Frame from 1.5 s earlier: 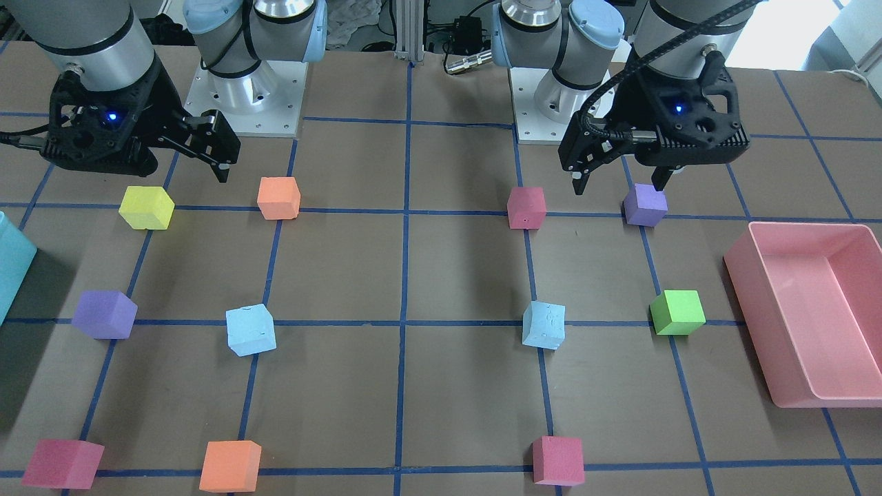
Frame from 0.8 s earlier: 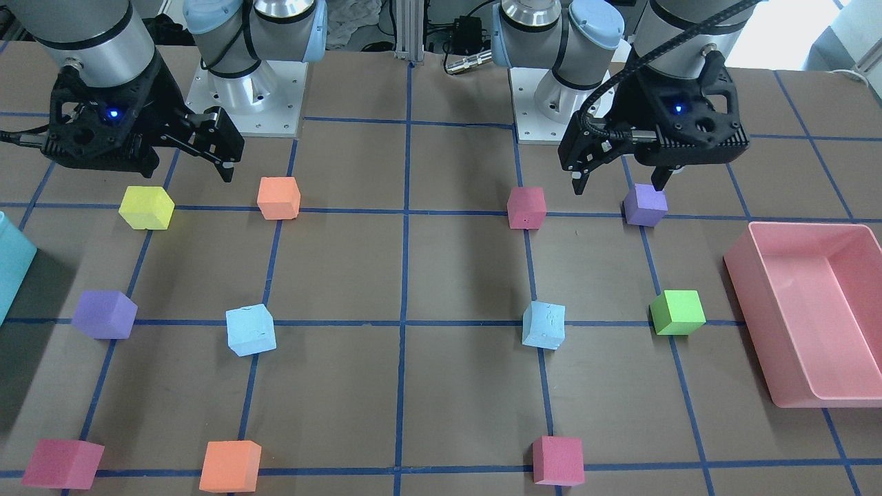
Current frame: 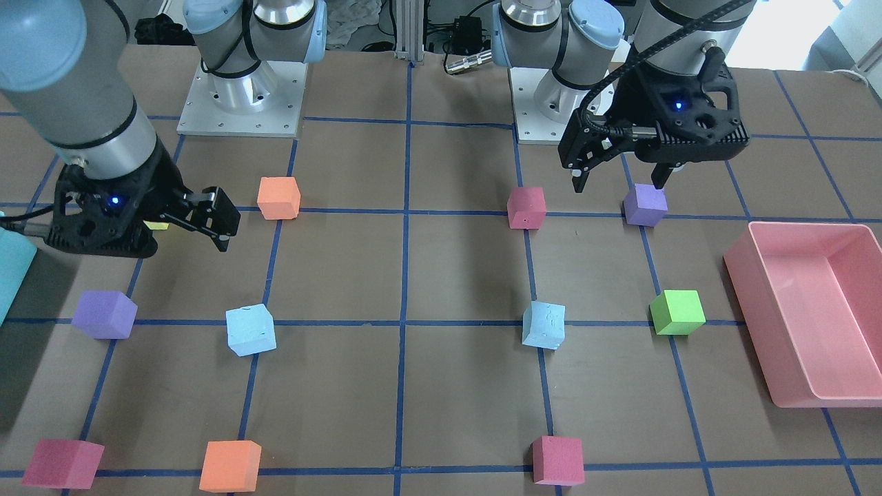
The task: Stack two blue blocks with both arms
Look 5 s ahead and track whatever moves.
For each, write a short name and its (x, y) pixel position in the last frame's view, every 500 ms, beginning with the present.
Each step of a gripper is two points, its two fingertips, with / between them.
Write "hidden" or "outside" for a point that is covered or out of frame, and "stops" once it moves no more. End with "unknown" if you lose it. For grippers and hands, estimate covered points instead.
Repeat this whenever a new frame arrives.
light blue block: (251, 329) (251, 329) (251, 329) (252, 331) (263, 343) (287, 369) (312, 394) (348, 403) (389, 406) (398, 406) (399, 405)
robot's left gripper: (651, 185)/(579, 189) (651, 184)/(579, 188) (651, 184)/(579, 188) (650, 184)/(578, 187) (650, 185)/(578, 188) (649, 185)/(577, 188) (651, 183)/(579, 186) (647, 183)/(577, 184) (650, 226)/(586, 225) (621, 285)/(566, 283) (598, 308)/(547, 308)
robot's right gripper: (224, 242)/(152, 238) (240, 310)/(175, 310) (264, 336)/(207, 338) (277, 324)/(225, 327) (277, 324)/(234, 326) (275, 348)/(240, 348) (339, 389)/(303, 387) (391, 399)/(358, 398) (408, 396)/(375, 396) (415, 399)/(383, 400) (421, 398)/(377, 398)

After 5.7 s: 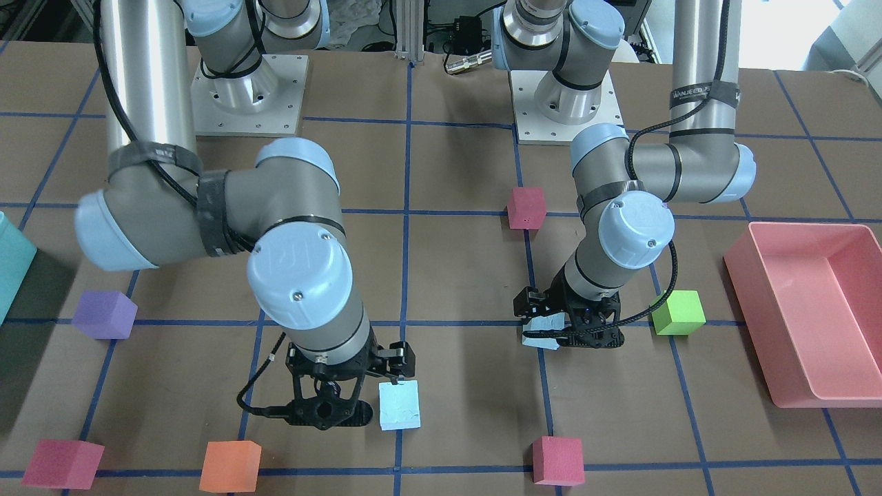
light blue block: (543, 325) (543, 331) (543, 338) (523, 353) (486, 369) (443, 384) (400, 400) stops
robot's left gripper: (575, 320)/(526, 319) (565, 318)/(518, 314) (557, 326)/(529, 324) (534, 344)/(506, 344) (466, 378)/(435, 380) (427, 391)/(397, 394) (417, 388)/(386, 391) (423, 387)/(372, 391) (460, 379)/(397, 381) (591, 308)/(523, 301) (628, 195)/(560, 188)
robot's right gripper: (393, 378)/(331, 377) (301, 296)/(229, 295) (274, 216)/(197, 215) (275, 201)/(200, 200) (257, 198)/(184, 194) (211, 202)/(137, 196) (205, 193)/(133, 184) (210, 185)/(138, 177) stops

